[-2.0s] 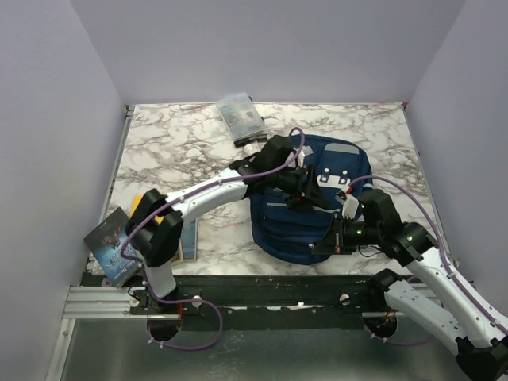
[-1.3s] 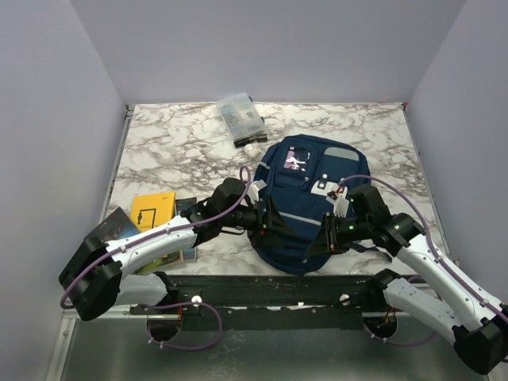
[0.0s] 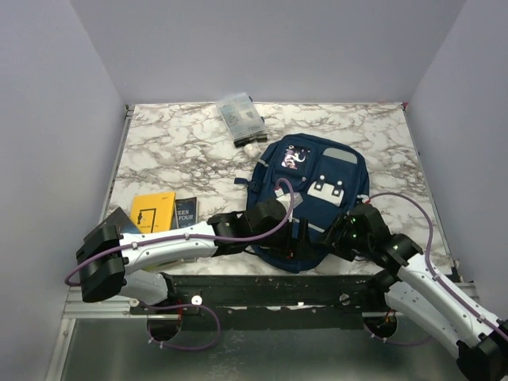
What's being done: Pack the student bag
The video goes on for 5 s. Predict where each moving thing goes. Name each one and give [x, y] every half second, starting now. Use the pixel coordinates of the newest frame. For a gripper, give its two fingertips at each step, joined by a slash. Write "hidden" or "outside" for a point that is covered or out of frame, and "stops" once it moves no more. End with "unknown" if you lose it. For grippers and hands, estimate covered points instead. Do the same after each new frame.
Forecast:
navy blue backpack: [308, 202] [305, 197] [304, 196] [304, 195] [305, 195] [306, 196] [306, 197] [306, 197] [312, 199] [331, 205] [337, 209]
robot's left gripper: [297, 253]/[316, 257] [289, 251]/[309, 255] [287, 255]/[303, 259] [291, 250]/[302, 252] [288, 251]/[298, 253] [291, 250]/[291, 250] [296, 250]/[296, 250] [297, 251]/[297, 251] [295, 256]/[295, 256] [271, 250]/[271, 250] [265, 214]/[265, 214]
robot's right gripper: [316, 241]/[328, 249] [311, 239]/[326, 252] [318, 243]/[318, 243] [318, 238]/[318, 238] [319, 238]/[319, 238] [319, 231]/[327, 240] [318, 228]/[328, 247] [315, 229]/[323, 248] [331, 228]/[331, 228] [353, 236]/[353, 236] [357, 238]/[357, 238]

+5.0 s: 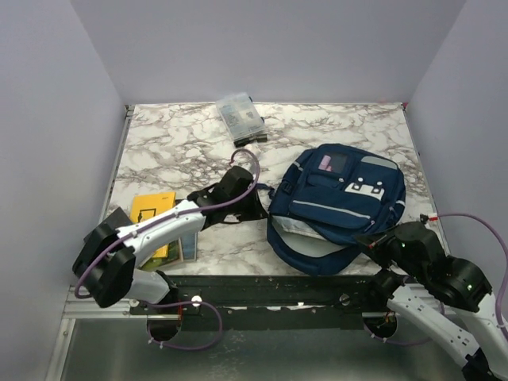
navy blue backpack: [337, 209] [349, 210] [335, 208] [330, 210] [330, 210] [333, 208] [330, 206] [328, 209] [328, 210] stops
robot's left gripper: [265, 214]/[265, 214] [278, 205]/[278, 205] [271, 202]/[271, 202] [267, 206]/[267, 206] [267, 206]/[267, 206] [267, 205]/[267, 205] [271, 193]/[271, 193] [268, 202]/[268, 202] [270, 203]/[270, 203] [267, 198]/[267, 198] [258, 184]/[270, 179]
robot's right gripper: [357, 238]/[357, 238] [359, 238]/[360, 240] [327, 229]/[346, 236] [289, 222]/[314, 219] [281, 224]/[306, 214] [294, 214]/[294, 214] [295, 212]/[295, 212] [284, 224]/[292, 220] [275, 233]/[284, 228] [269, 245]/[269, 245] [269, 245]/[274, 242]

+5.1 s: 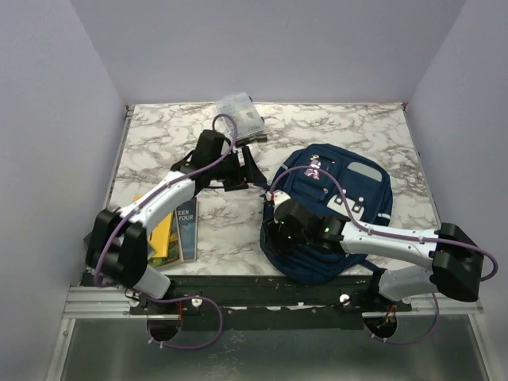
yellow book: [152, 224] [152, 224] [152, 224] [152, 224] [157, 221] [177, 218] [184, 218] [184, 218] [187, 213] [191, 184] [192, 167]
Animal Farm book with landscape cover: [157, 234] [157, 234] [157, 234] [157, 234] [161, 233] [176, 232] [181, 233] [181, 233] [182, 233] [183, 233] [186, 231]
blue Nineteen Eighty-Four book: [176, 230] [176, 230] [176, 230] [176, 230] [179, 230] [193, 235] [198, 238] stops
dark Wuthering Heights book: [118, 247] [118, 247] [118, 247] [118, 247] [118, 247] [118, 247] [121, 244] [123, 242] [124, 234] [127, 213] [128, 202]
robot's left gripper: [250, 186]/[266, 180] [242, 247]/[259, 238] [220, 222]/[244, 210] [126, 223]/[136, 196] [124, 236]/[121, 209] [178, 210]/[177, 185] [134, 223]/[144, 196] [100, 270]/[97, 240] [110, 272]/[101, 247] [137, 241]/[136, 220] [165, 231]/[171, 209]
robot's right gripper: [265, 246]/[276, 240] [275, 244]/[292, 236] [274, 249]/[294, 243] [255, 240]/[275, 235] [257, 238]/[277, 231] [257, 237]/[277, 230] [250, 240]/[270, 232] [251, 241]/[269, 230] [255, 240]/[272, 227] [250, 241]/[268, 227] [232, 233]/[250, 221]

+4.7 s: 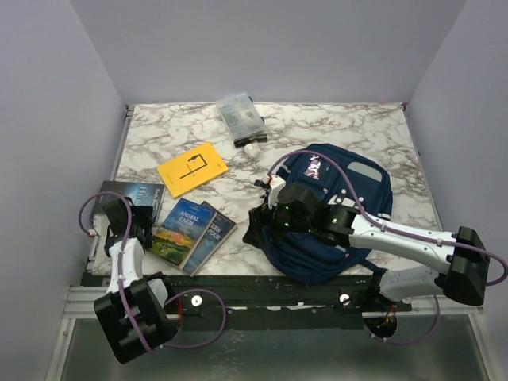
yellow book: [192, 167] [192, 167] [192, 167] [192, 167] [192, 167] [192, 167] [192, 167] [194, 168] [211, 190] stops
Animal Farm book with landscape cover: [183, 233] [189, 231] [195, 229] [196, 229] [199, 231] [199, 231] [199, 231] [199, 231] [199, 237] stops
blue Nineteen Eighty-Four book: [198, 238] [198, 238] [198, 238] [198, 238] [198, 238] [198, 238] [198, 238] [198, 238] [198, 248] stops
robot's left gripper: [150, 232]/[151, 210] [152, 216]/[161, 193] [133, 158]/[141, 135] [147, 185]/[150, 161] [172, 213]/[179, 189] [149, 143]/[166, 125] [172, 135]/[182, 115] [184, 149]/[189, 128] [207, 169]/[218, 148] [178, 182]/[197, 166] [171, 196]/[190, 180]
robot's right gripper: [244, 239]/[262, 226] [230, 233]/[249, 222] [232, 231]/[250, 221] [234, 231]/[253, 220] [231, 230]/[250, 221] [218, 200]/[240, 196] [226, 186]/[248, 186] [228, 186]/[250, 186] [230, 186]/[250, 188] [232, 187]/[250, 190] [228, 189]/[246, 192]

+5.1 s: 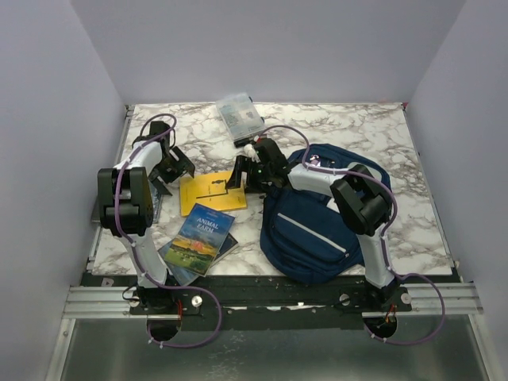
yellow book: [213, 192] [209, 193] [210, 191] [213, 182] [219, 180] [228, 202] [230, 213] [229, 217] [225, 217] [220, 212] [211, 204]
Animal Farm book with landscape cover: [199, 239] [199, 239] [199, 238] [203, 238] [208, 241] stops
robot's left gripper: [172, 193]/[191, 178] [175, 190]/[196, 177] [177, 192]/[198, 179] [184, 167]/[201, 153] [193, 165]/[211, 152] [204, 229]/[220, 214] [201, 232]/[218, 214] [198, 236]/[214, 217] [203, 230]/[213, 216] [209, 215]/[211, 212] [201, 206]/[203, 204]
robot's right gripper: [227, 188]/[245, 192] [223, 185]/[239, 189] [222, 185]/[238, 190] [227, 180]/[242, 186] [230, 182]/[245, 187] [232, 189]/[248, 191] [231, 196]/[252, 193] [232, 203]/[253, 199] [229, 207]/[249, 205] [228, 208]/[246, 208] [283, 201]/[307, 188]

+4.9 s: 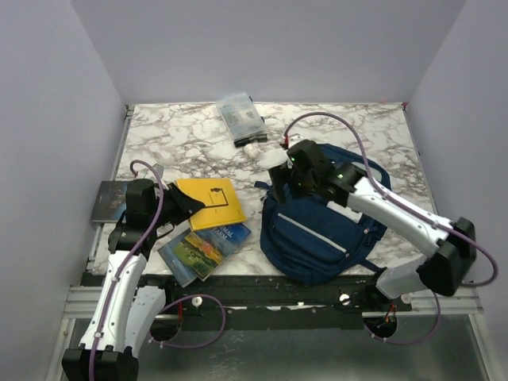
navy blue backpack: [325, 213] [325, 213] [331, 205] [324, 203] [320, 199] [316, 201] [312, 200] [310, 201] [309, 201] [310, 199] [314, 200]
yellow book: [210, 203] [214, 209] [215, 209] [225, 209] [230, 219] [252, 219] [279, 206] [280, 196] hidden hidden hidden
robot's left gripper: [201, 205]/[203, 204] [203, 211]/[205, 209] [205, 210]/[207, 209] [212, 211]/[213, 209] [215, 222]/[216, 221] [236, 220]/[237, 218] [270, 207]/[271, 206] [266, 198]/[267, 196] [297, 203]/[299, 201] [291, 208]/[308, 195] [286, 205]/[305, 193]
robot's right gripper: [275, 196]/[300, 186] [289, 238]/[304, 219] [296, 222]/[297, 221] [297, 200]/[297, 200] [301, 179]/[301, 179] [297, 173]/[297, 173] [295, 171]/[295, 171] [298, 169]/[298, 169] [296, 167]/[296, 167] [299, 166]/[299, 166] [304, 166]/[304, 166]

